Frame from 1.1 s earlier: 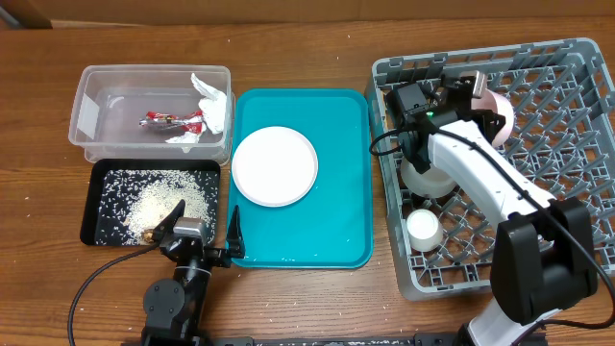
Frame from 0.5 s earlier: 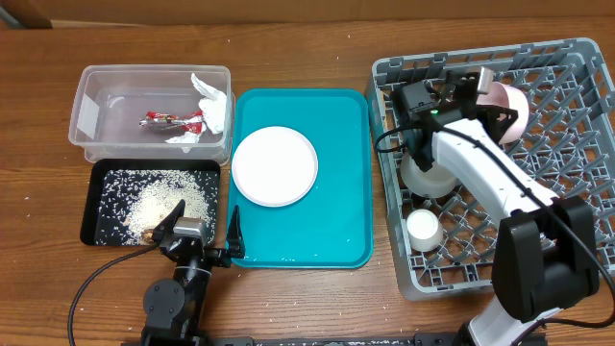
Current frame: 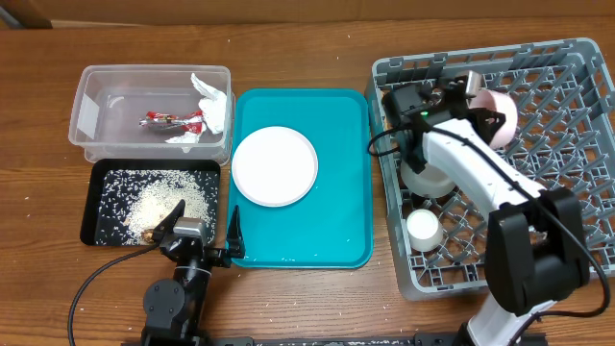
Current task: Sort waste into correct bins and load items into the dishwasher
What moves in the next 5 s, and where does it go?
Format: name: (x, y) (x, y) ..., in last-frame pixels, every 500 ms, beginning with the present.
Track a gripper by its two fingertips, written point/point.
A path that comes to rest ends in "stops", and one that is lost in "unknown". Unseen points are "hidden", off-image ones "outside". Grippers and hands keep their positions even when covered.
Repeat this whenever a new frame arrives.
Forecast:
small pink bowl: (493, 117) (471, 131) (463, 131) (455, 132) (455, 132) (455, 132) hidden hidden hidden hidden hidden
pale pink plate: (275, 166) (275, 166) (275, 166) (275, 166) (287, 155) (309, 126) (383, 117) (456, 108) (514, 100) (512, 94) (511, 89)
robot's right gripper: (501, 122)/(502, 122) (459, 120)/(475, 118) (313, 137)/(345, 133) (316, 166)/(328, 167) (319, 171)/(320, 171) (364, 128)/(364, 128) (556, 102)/(556, 102) (565, 117)/(566, 117) (517, 110)/(522, 111) (502, 106)/(521, 108) (498, 106)/(519, 110)

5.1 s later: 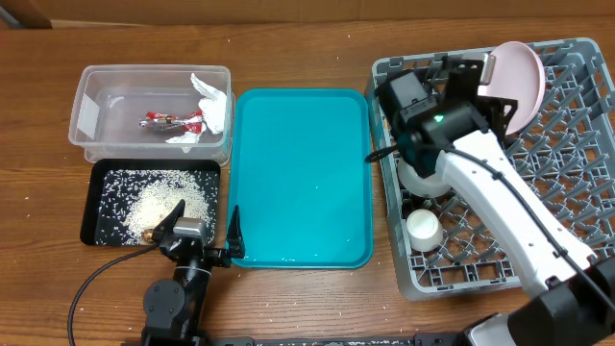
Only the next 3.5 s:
robot's right gripper: (490, 106)/(511, 110) (364, 143)/(426, 142) (361, 170)/(423, 157) (396, 124)/(460, 99) (420, 167)/(474, 140) (423, 208)/(472, 189) (421, 204)/(468, 188) (420, 205)/(467, 190)

